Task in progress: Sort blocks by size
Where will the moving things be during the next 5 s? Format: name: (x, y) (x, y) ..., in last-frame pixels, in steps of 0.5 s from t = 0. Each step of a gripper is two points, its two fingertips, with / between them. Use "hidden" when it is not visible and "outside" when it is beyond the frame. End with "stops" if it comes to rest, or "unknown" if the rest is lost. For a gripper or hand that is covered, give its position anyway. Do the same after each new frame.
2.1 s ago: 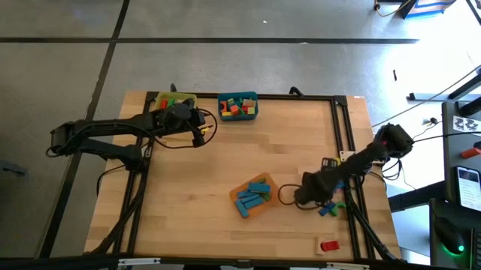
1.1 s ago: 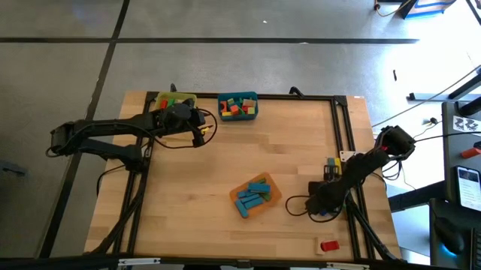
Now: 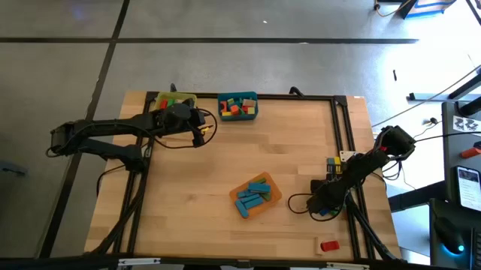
robot's right gripper: (334, 188)/(334, 181) (335, 186)/(336, 179) (324, 181)/(326, 175) (299, 161)/(302, 155) (275, 148)/(279, 142) (256, 128)/(261, 123) (247, 108)/(252, 103) (247, 96)/(252, 92) (246, 97)/(253, 92) (255, 102)/(262, 93) (278, 129)/(284, 119)

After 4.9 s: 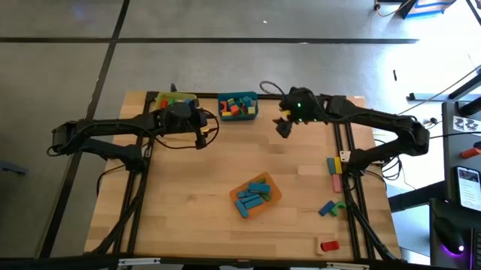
robot's right gripper: (273, 120)/(280, 110) (290, 153)/(297, 143) (297, 177)/(304, 167) (312, 195)/(317, 183) (331, 202)/(332, 188) (341, 208)/(339, 194) (339, 212)/(335, 198) (338, 208)/(335, 201) (335, 208)/(334, 207) (321, 204)/(321, 203) (298, 167)/(298, 165)

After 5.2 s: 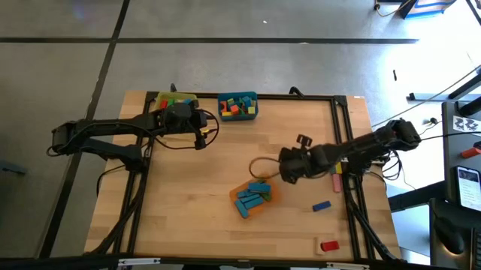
green arch block: hidden hidden (242, 113) (240, 107) (238, 102) (238, 102) (238, 99) (234, 102) (232, 108) stops
robot's right gripper: (289, 157)/(289, 155) (260, 127)/(261, 125) (243, 114)/(244, 113) (239, 109)/(241, 108) (239, 102)/(240, 100) (240, 103)/(241, 102) (243, 97)/(245, 96) (235, 101)/(237, 100) (237, 101)/(241, 97) (239, 109)/(243, 104) (259, 138)/(262, 131)

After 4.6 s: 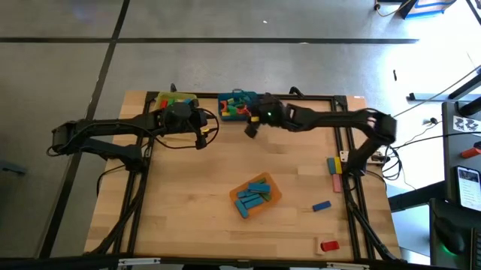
robot's right gripper: (242, 114)/(246, 108) (263, 144)/(265, 137) (278, 173)/(281, 166) (294, 190)/(297, 180) (317, 211)/(317, 198) (322, 211)/(321, 200) (321, 209)/(320, 203) (316, 205)/(316, 199) (303, 193)/(303, 188) (278, 182)/(279, 176) (261, 191)/(262, 184)

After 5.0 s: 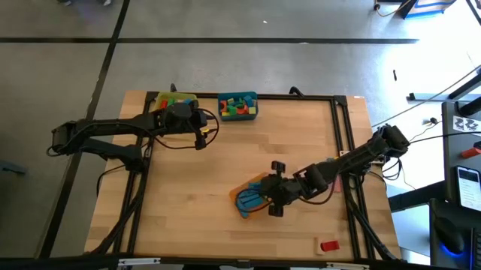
robot's right gripper: (261, 192)/(262, 185) (259, 202)/(259, 196) (258, 201)/(258, 194) (256, 201)/(257, 191) (275, 180)/(277, 171) (300, 164)/(304, 156) (322, 165)/(328, 160) (329, 166)/(336, 163) (332, 163)/(333, 163) stops

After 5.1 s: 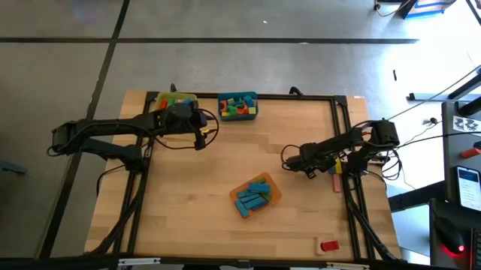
teal rectangular block: (331, 166) (319, 166) (309, 166) hidden hidden hidden hidden hidden (268, 164) (261, 175) (256, 191)
robot's right gripper: (330, 165)/(331, 164) (309, 162)/(310, 162) (308, 161)/(309, 160) (309, 166)/(317, 161) (304, 169)/(314, 164) (304, 169)/(313, 164) (304, 166)/(308, 164) (294, 162)/(298, 160) (272, 164)/(274, 160) (260, 184)/(262, 180) (259, 202)/(260, 197)

